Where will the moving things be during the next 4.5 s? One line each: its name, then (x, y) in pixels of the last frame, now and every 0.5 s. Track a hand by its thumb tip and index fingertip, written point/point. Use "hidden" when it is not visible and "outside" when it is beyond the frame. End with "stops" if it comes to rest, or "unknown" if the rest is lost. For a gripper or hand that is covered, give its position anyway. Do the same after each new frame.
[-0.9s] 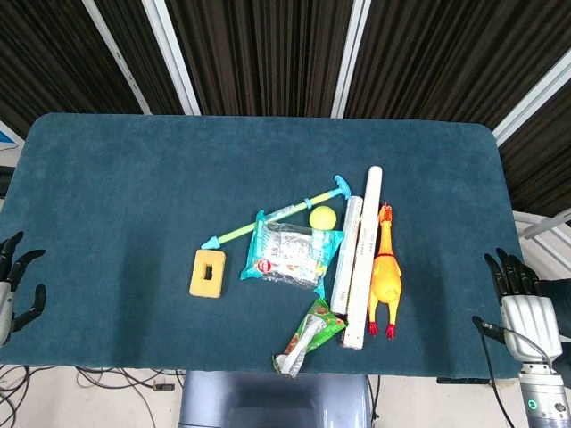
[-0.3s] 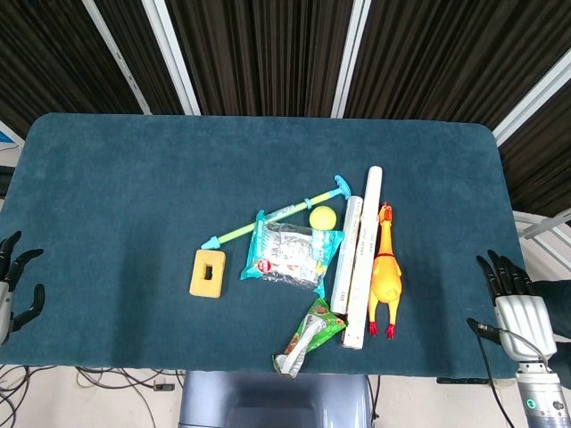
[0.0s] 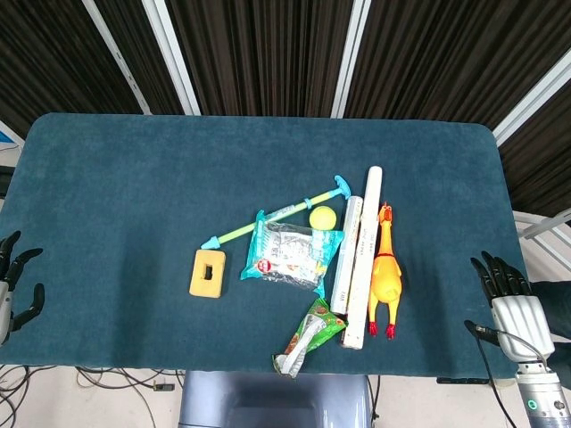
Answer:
green snack packet: (310, 336) (310, 336) (310, 336) (310, 336) (310, 336) (310, 336) (310, 336) (310, 335) (310, 297) (362, 230)
right robot hand: (465, 322)/(472, 259) (442, 318)/(435, 255) (385, 326)/(353, 269) (348, 360)/(308, 312) (322, 374)/(280, 336) (303, 370)/(266, 337) (301, 366)/(279, 340) (300, 362)/(287, 341) (308, 323)/(294, 296) (361, 251)/(353, 216)

